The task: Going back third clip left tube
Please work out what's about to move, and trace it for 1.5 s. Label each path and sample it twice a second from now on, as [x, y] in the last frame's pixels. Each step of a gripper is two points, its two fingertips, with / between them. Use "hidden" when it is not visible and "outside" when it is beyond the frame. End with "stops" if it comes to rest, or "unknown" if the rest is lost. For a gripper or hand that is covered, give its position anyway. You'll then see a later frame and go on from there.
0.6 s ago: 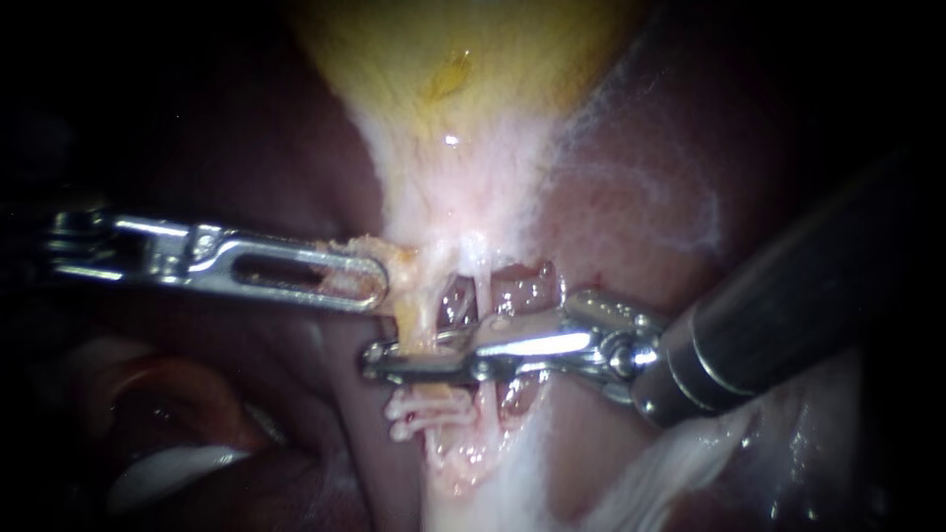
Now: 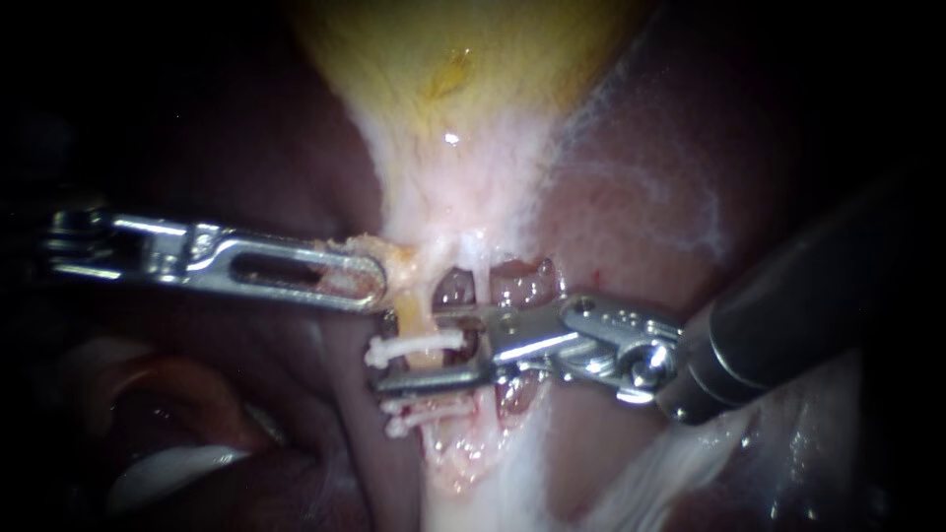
right gripper: [383, 319]/[375, 386] [446, 302]/[423, 381] [533, 264]/[535, 355] [578, 262]/[584, 355]

